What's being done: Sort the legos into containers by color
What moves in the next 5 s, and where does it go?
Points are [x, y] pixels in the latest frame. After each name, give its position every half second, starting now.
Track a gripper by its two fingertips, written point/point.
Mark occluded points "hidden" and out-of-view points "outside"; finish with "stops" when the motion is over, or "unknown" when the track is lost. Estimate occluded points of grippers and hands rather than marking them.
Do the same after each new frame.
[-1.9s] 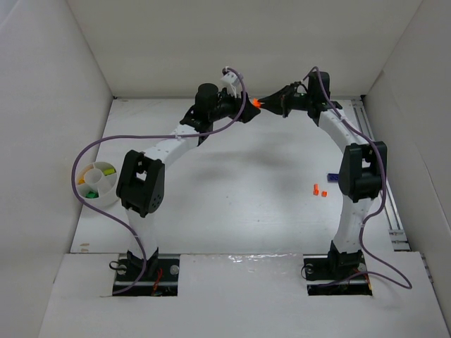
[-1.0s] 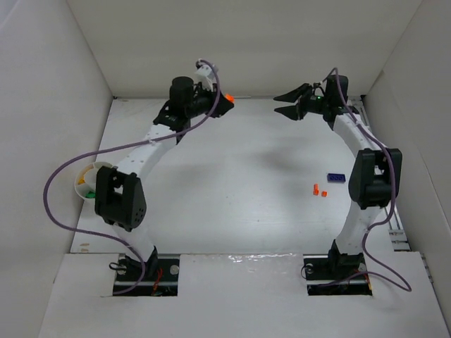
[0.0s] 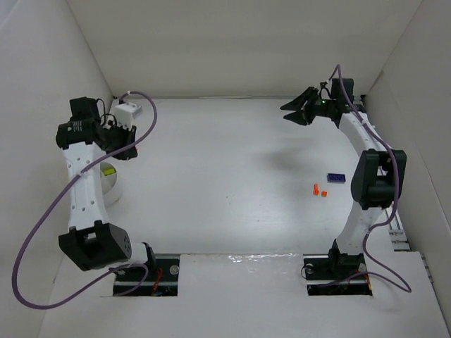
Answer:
larger orange lego piece: [135, 150] hidden [104, 180] [103, 184] [109, 188] [106, 186] [106, 187] hidden hidden hidden hidden
robot's left gripper: [135, 153]/[137, 154] [117, 175]/[119, 176] [108, 179]/[110, 180] [107, 184]/[109, 185] [114, 188]/[116, 188] [107, 182]/[109, 183] [106, 184]/[112, 186] [101, 171]/[109, 174] [139, 118]/[156, 129] [175, 118]/[194, 132] [184, 118]/[201, 133]
robot's right gripper: [281, 108]/[283, 116] [279, 108]/[282, 116] [279, 109]/[281, 117] [277, 109]/[280, 117] [277, 109]/[279, 117] [277, 109]/[279, 117] [276, 109]/[279, 117] [275, 109]/[278, 118] [292, 127]/[298, 132] [335, 171]/[342, 171] [337, 199]/[341, 192]

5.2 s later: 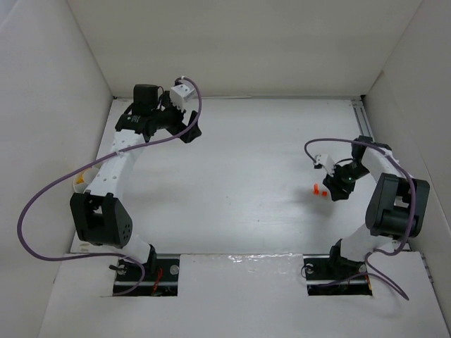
small orange lego brick: [324, 194] [324, 194] hidden hidden hidden hidden [259, 126] [238, 122] [228, 123] [223, 124] [223, 124]
robot's left gripper: [184, 118]/[201, 132] [182, 115]/[201, 130] [181, 116]/[201, 130] [182, 116]/[201, 130] [182, 118]/[201, 131] [176, 115]/[196, 125] [183, 128]/[198, 138] [202, 131]/[214, 147] [214, 120]/[223, 132] [215, 119]/[224, 130] [218, 120]/[225, 130]
robot's right gripper: [333, 200]/[335, 191] [326, 194]/[326, 189] [323, 195]/[323, 189] [323, 198]/[323, 192] [323, 196]/[323, 193] [311, 185]/[312, 182] [260, 127]/[260, 127] [236, 118]/[236, 120] [227, 120]/[227, 121] [220, 120]/[220, 122] [220, 121]/[220, 122]

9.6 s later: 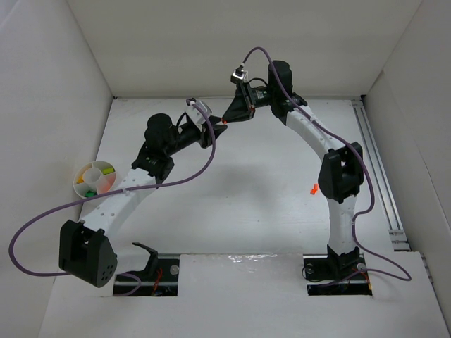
small orange lego brick: [225, 122] [224, 122] [196, 131] [167, 141] hidden hidden hidden hidden hidden hidden hidden
robot's left gripper: [222, 119]/[227, 125] [223, 120]/[226, 123] [216, 123]/[219, 126] [164, 141]/[168, 143] [129, 164]/[133, 165] [110, 181]/[114, 181] [105, 175]/[109, 175] [103, 178]/[107, 178] [100, 179]/[104, 178] [101, 180]/[105, 180] [102, 175]/[112, 174]
robot's right gripper: [222, 119]/[222, 121] [222, 120]/[222, 121] [225, 112]/[225, 120] [240, 111]/[244, 118] [248, 116]/[255, 120] [249, 118]/[256, 121] [249, 117]/[256, 121] [251, 116]/[258, 119] stops

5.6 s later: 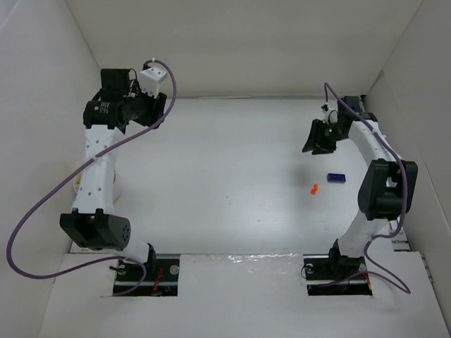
small orange lego brick: [316, 187] [316, 187] [316, 187] [316, 187] [315, 187] [309, 178] [275, 141] [244, 111] [240, 104] stops
robot's left gripper: [153, 112]/[164, 118] [176, 115]/[190, 123] [178, 110]/[194, 120] [174, 111]/[196, 124] [172, 112]/[196, 126] [173, 124]/[197, 137] [192, 122]/[209, 130] [220, 106]/[230, 110] [224, 104]/[232, 106] [233, 107]/[238, 108] [228, 111]/[237, 112]
robot's right gripper: [303, 151]/[311, 153] [313, 188]/[319, 189] [315, 183]/[321, 184] [314, 184]/[319, 185] [313, 185]/[318, 186] [312, 183]/[313, 183] [268, 118]/[269, 119] [242, 110]/[243, 111] [240, 102]/[241, 103] stops

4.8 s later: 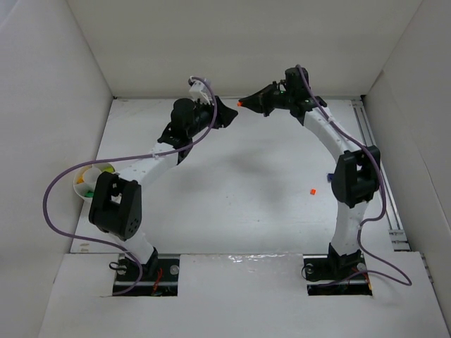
small orange lego brick: [239, 104] [238, 104] [237, 104] hidden [235, 103] [202, 116] hidden hidden hidden hidden hidden
robot's left gripper: [229, 111]/[237, 111] [229, 108]/[238, 109] [230, 106]/[238, 107] [232, 104]/[236, 104] [233, 103]/[235, 103] [208, 117]/[210, 117] [143, 138]/[144, 139] [129, 165]/[131, 166] [114, 183]/[116, 183] [106, 184]/[108, 185] [103, 180]/[105, 181]
robot's right gripper: [240, 102]/[240, 104] [238, 102]/[238, 104] [237, 103]/[237, 104] [235, 104]/[235, 105] [235, 101]/[236, 105] [252, 101]/[256, 109] [273, 110]/[278, 114] stops

